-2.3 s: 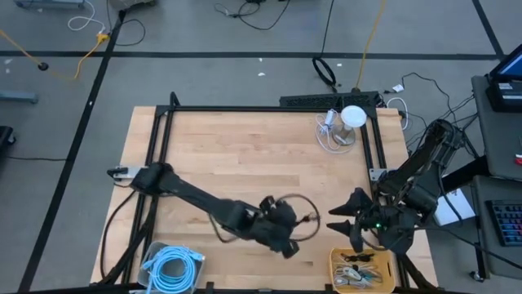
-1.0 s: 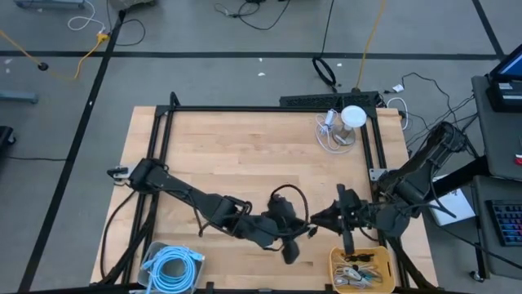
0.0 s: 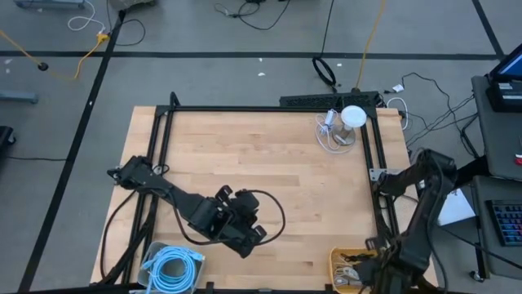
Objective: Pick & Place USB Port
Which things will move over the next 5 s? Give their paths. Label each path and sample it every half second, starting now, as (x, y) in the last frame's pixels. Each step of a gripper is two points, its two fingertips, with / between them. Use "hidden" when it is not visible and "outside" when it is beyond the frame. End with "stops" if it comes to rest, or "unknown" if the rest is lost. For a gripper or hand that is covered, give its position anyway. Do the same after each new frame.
robot's left gripper: (255, 207)/(258, 210) (256, 206)/(259, 210) (256, 212)/(259, 215) (241, 192)/(241, 193) (234, 201)/(234, 201) (209, 208)/(209, 208) (169, 218)/(169, 218) (156, 240)/(156, 240) (150, 248)/(150, 248) (151, 244)/(151, 244) (146, 224)/(146, 224)
robot's right gripper: (383, 276)/(383, 274) (375, 281)/(374, 280) (372, 284)/(369, 272) (332, 237)/(332, 233) (312, 207)/(312, 207) (317, 206)/(317, 206) (296, 203)/(296, 203) (288, 201)/(288, 201) stops

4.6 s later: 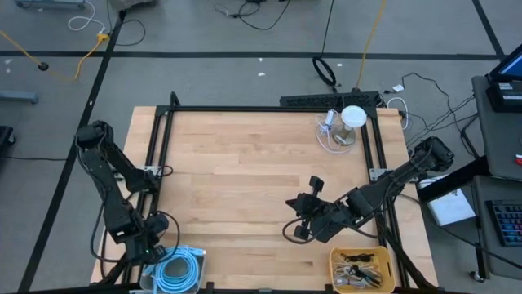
robot's left gripper: (150, 243)/(150, 243) (150, 217)/(150, 217) (198, 220)/(198, 220) (214, 191)/(214, 191) (188, 160)/(188, 160) (192, 172)/(192, 172) (194, 177)/(194, 177) stops
robot's right gripper: (285, 201)/(285, 201) (284, 200)/(284, 200) (283, 197)/(283, 197) (283, 187)/(283, 187) (298, 176)/(298, 176) (322, 180)/(322, 180) (322, 185)/(322, 185) stops

